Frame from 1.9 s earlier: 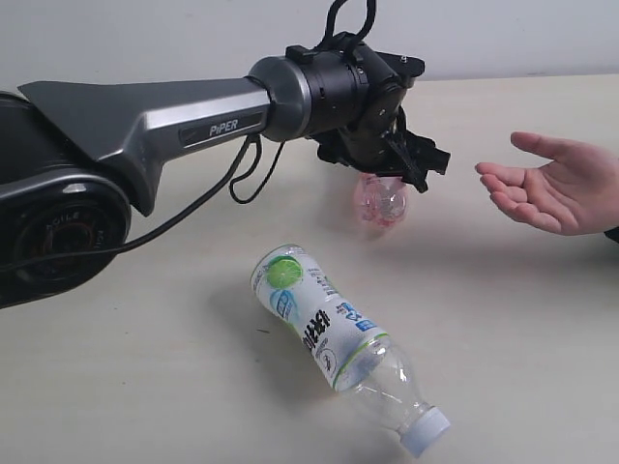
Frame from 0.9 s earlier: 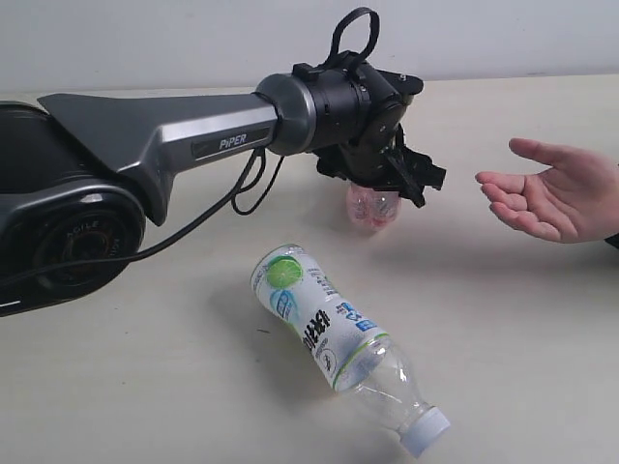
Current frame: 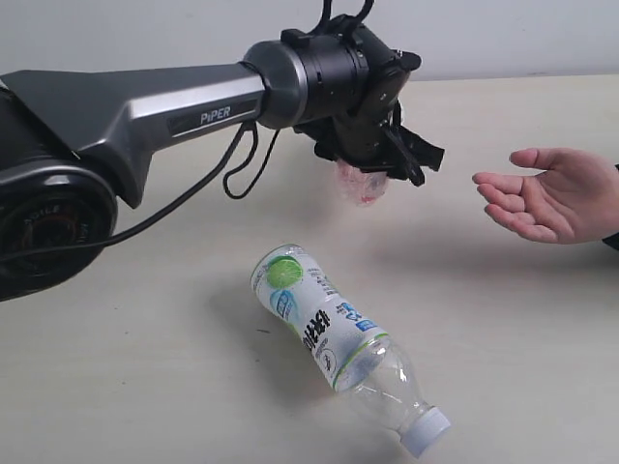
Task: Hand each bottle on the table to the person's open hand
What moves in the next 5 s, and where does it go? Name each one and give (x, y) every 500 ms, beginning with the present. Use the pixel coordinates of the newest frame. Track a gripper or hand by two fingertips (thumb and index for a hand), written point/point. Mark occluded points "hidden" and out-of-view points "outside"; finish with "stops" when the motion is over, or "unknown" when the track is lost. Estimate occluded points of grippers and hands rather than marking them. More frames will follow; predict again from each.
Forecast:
pink plastic bottle: (365, 147) (368, 124) (430, 137) (542, 170) (549, 192) (543, 217) (546, 222) (548, 222) (550, 219) (561, 211) hidden
person's hand: (512, 158)/(474, 178) (510, 160)/(467, 182) (507, 160)/(460, 184) (513, 167)/(467, 192) (515, 170)/(471, 194) (517, 174)/(475, 199) (518, 176)/(478, 201) (526, 176)/(484, 201) (539, 173)/(492, 199) (561, 162)/(499, 191) outside
robot's left gripper: (366, 158)/(415, 175) (372, 134)/(426, 155) (430, 154)/(496, 182) (541, 173)/outside (549, 203)/outside (546, 235)/outside (553, 244)/outside (544, 241)/outside (547, 226)/outside (531, 182)/outside (570, 190)/(579, 196)

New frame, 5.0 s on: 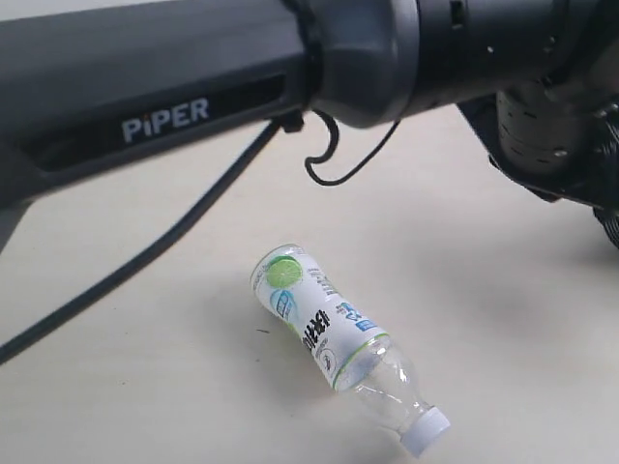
robot's left gripper: (570, 190)/(579, 196) (421, 173)/(422, 173) (296, 210)/(297, 211) (293, 150)/(294, 151) (282, 69)/(283, 70) (298, 218)/(298, 219) (300, 198)/(300, 199) (334, 217)/(291, 258) (373, 240)/(306, 294) (379, 273)/(310, 336) (373, 297)/(305, 358)

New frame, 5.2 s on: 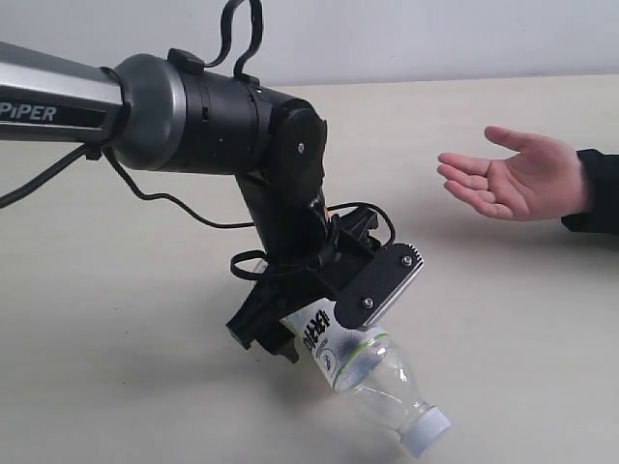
clear bottle with lime label: (342, 343) (346, 338) (420, 174) (455, 102) (513, 49) (546, 127) (539, 164) (530, 168) (527, 168) stops
person's hand: (486, 131)/(439, 158) (485, 133)/(438, 160) (486, 135)/(440, 162) (486, 136)/(441, 164) (487, 139)/(441, 166) (489, 145)/(444, 171) (496, 151)/(453, 185) (504, 150)/(458, 187) (509, 149)/(456, 187) (513, 148)/(455, 189) (517, 147)/(455, 191)
robot's left gripper: (372, 299)/(305, 360) (360, 306)/(319, 349) (400, 183)/(440, 228) (444, 117)/(516, 127) (519, 45)/(610, 19) (549, 154)/(617, 118) (544, 191)/(602, 157) (532, 195)/(591, 167) (522, 197)/(592, 169) (518, 197)/(597, 169) (518, 209)/(599, 185)

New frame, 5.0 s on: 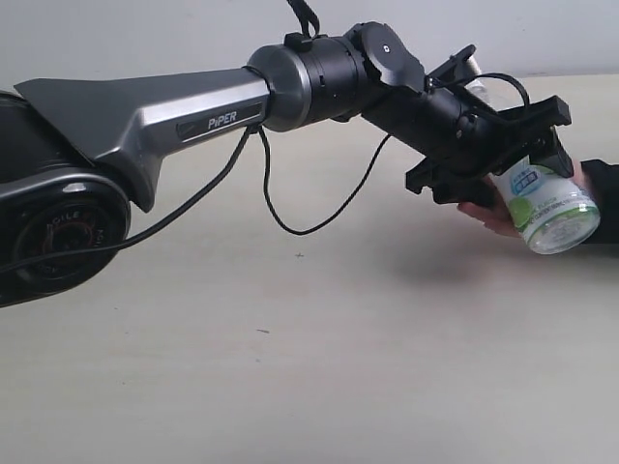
clear bottle with lime label: (524, 167) (556, 158) (588, 149) (607, 143) hidden hidden hidden hidden hidden hidden hidden
person's hand: (517, 147)/(455, 191) (540, 127)/(499, 176) (564, 107)/(544, 160) (577, 95)/(571, 151) outside outside outside outside outside outside outside
robot's left gripper: (518, 209)/(599, 185) (484, 204)/(564, 190) (521, 209)/(522, 209) (410, 187)/(410, 187) (267, 43)/(268, 44) (242, 24)/(243, 24) outside outside outside outside outside

